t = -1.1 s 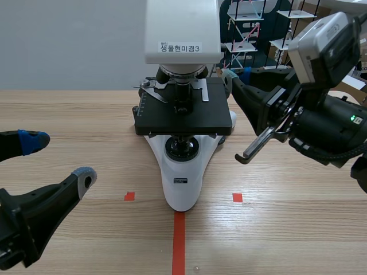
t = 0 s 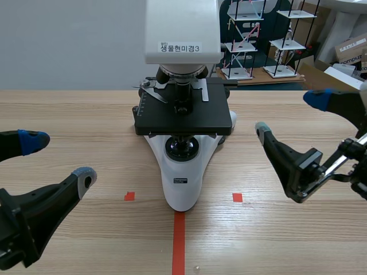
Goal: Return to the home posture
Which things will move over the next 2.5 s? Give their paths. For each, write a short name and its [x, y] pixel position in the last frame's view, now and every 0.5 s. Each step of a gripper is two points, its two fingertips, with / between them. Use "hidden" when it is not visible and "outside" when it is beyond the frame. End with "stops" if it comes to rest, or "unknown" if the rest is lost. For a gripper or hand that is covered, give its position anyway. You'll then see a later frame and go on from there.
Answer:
right gripper: [305, 97]/[259, 125] [337, 131]/[285, 164] [357, 151]/[301, 185] stops

